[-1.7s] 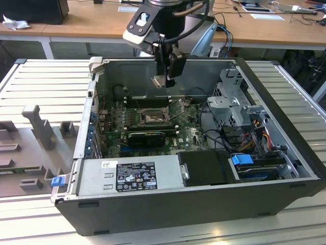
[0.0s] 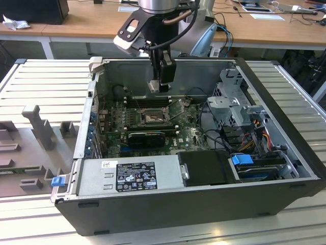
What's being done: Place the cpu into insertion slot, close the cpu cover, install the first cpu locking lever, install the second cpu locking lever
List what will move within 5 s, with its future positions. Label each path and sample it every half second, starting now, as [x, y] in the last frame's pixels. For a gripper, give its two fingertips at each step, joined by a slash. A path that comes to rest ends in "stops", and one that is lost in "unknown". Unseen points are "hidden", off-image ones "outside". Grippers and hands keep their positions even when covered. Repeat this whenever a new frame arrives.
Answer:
silver square CPU: [157, 86] [157, 88] [157, 89] [156, 90] [156, 92] [156, 93] [156, 94] [156, 95] [156, 97] stops
gripper: [163, 92]/[158, 81] [163, 93]/[158, 82] [163, 94]/[158, 84] [163, 96]/[158, 85] [162, 97]/[158, 86] [162, 99]/[158, 88] [162, 101]/[158, 90] [161, 102]/[158, 91] stops

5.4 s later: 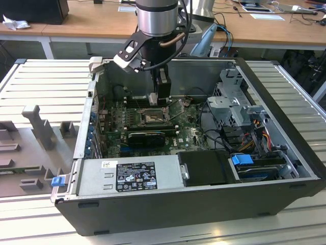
silver square CPU: [156, 99] [156, 100] [156, 102] [156, 104] [155, 106] [155, 108] [154, 110] [154, 111] stops
gripper: [161, 105]/[158, 94] [161, 106]/[158, 95] [161, 107]/[158, 96] [160, 109]/[158, 98] [160, 111]/[157, 100] [159, 114]/[157, 103] [158, 116]/[157, 105] [158, 117]/[157, 106] stops

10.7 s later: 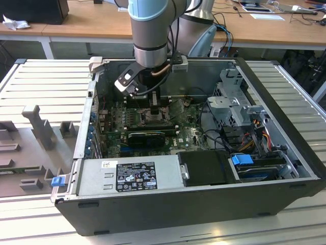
gripper: [155, 114]/[155, 114] [156, 114]/[156, 114] [157, 113]/[157, 113] [157, 110]/[157, 110] [157, 109]/[157, 108] [159, 108]/[159, 108] [159, 108]/[159, 107] [160, 106]/[160, 106] [162, 106]/[162, 105] [162, 105]/[162, 105] [162, 102]/[162, 102]

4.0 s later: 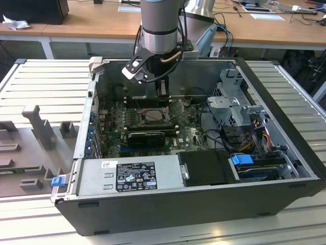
gripper: [162, 106]/[162, 105] [162, 105]/[162, 105] [162, 102]/[162, 102] [164, 102]/[164, 102] [167, 102]/[167, 102] [170, 102]/[170, 102] [171, 102]/[171, 102] [177, 102]/[177, 102] [182, 103]/[182, 103] [187, 103]/[187, 103] [189, 105]/[189, 105]

